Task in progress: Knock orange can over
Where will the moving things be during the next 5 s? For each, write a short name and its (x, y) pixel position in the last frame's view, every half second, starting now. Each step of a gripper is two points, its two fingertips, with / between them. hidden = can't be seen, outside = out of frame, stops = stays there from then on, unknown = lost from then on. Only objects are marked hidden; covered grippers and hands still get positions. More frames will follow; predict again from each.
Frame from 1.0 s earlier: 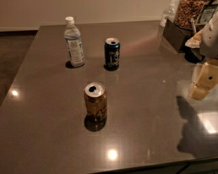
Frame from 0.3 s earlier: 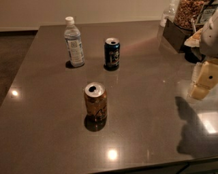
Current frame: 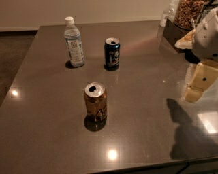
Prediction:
orange soda can: (96, 102) (96, 102) (96, 102) (96, 102) (96, 102) (96, 102) (95, 103) (98, 95) (110, 87) (118, 88) (122, 91)
robot gripper: (186, 103)/(176, 46) (154, 117)/(145, 53) (124, 127)/(119, 62) (102, 132)/(102, 70) (96, 132)/(98, 73) (93, 127)/(96, 77) (90, 111)/(93, 87) (92, 103)/(96, 78) (105, 94)/(107, 72) (114, 95)/(115, 74) (118, 99)/(118, 78)

